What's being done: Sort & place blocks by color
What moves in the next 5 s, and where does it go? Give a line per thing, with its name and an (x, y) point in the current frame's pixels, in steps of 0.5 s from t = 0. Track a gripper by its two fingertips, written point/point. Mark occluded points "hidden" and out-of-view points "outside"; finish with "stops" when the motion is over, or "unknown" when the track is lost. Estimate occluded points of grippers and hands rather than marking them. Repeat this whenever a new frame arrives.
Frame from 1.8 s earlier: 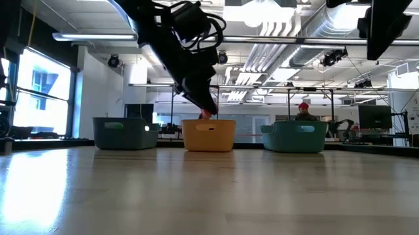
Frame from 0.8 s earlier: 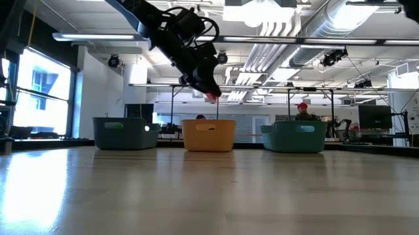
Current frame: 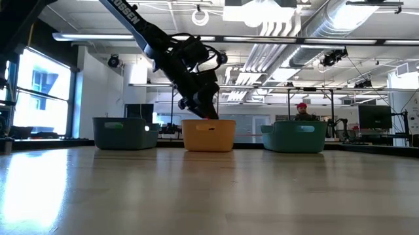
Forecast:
grey triangular block: hidden hidden hidden hidden hidden hidden hidden hidden (282, 32) (266, 24) (250, 16)
robot's left gripper: (211, 119)/(215, 119) (212, 117)/(219, 116) (212, 107)/(220, 105) (211, 84)/(218, 81) (206, 89)/(210, 87) (210, 88)/(212, 85) (224, 72)/(219, 63) (231, 52)/(221, 39) (243, 30)/(234, 10) (248, 28)/(243, 7) (246, 29)/(240, 7)
robot's right gripper: outside outside outside outside outside outside outside (331, 47)/(336, 54) (276, 28)/(279, 34) (258, 21)/(260, 28) (241, 5)/(243, 13)

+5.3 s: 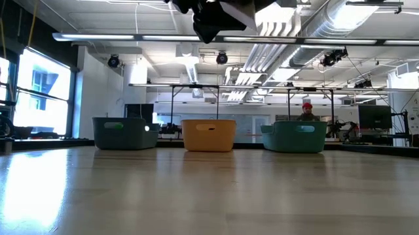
grey triangular block: (241, 11) (243, 11) (245, 10) (245, 12) (264, 35) (285, 70) (284, 82) (280, 95) hidden hidden hidden
robot's left gripper: (246, 29)/(241, 7) (245, 23)/(242, 11) (245, 22)/(242, 13) (247, 23)/(242, 11) (243, 43)/(242, 34) (218, 73)/(219, 69) (189, 86)/(192, 83) (173, 75)/(174, 69) (154, 64)/(152, 55) (141, 50)/(134, 38) (130, 63)/(123, 51)
robot's right gripper: (241, 5)/(244, 13) (243, 4)/(246, 13) (245, 3)/(247, 13) (247, 5)/(250, 14) (264, 32)/(267, 38) (283, 69)/(286, 68) (280, 83)/(284, 81) (279, 95)/(283, 94) (281, 117)/(286, 116) (288, 128)/(297, 127) (277, 103)/(285, 103)

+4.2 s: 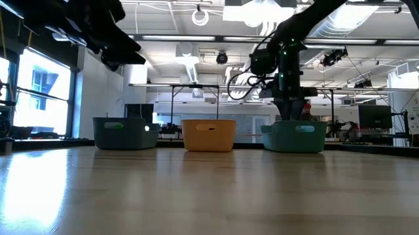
robot's left gripper: (146, 61)/(143, 51) (137, 53)/(129, 41) (128, 68)/(120, 57) (124, 58)/(114, 47) (117, 48)/(105, 36) (114, 49)/(101, 39) (112, 60)/(99, 51) stops
robot's right gripper: (286, 125)/(292, 124) (287, 121)/(296, 120) (271, 88)/(279, 89) (294, 63)/(298, 71) (311, 54)/(310, 66) (319, 55)/(316, 67) (323, 60)/(317, 73) (330, 63)/(321, 77) (331, 67)/(322, 80) stops

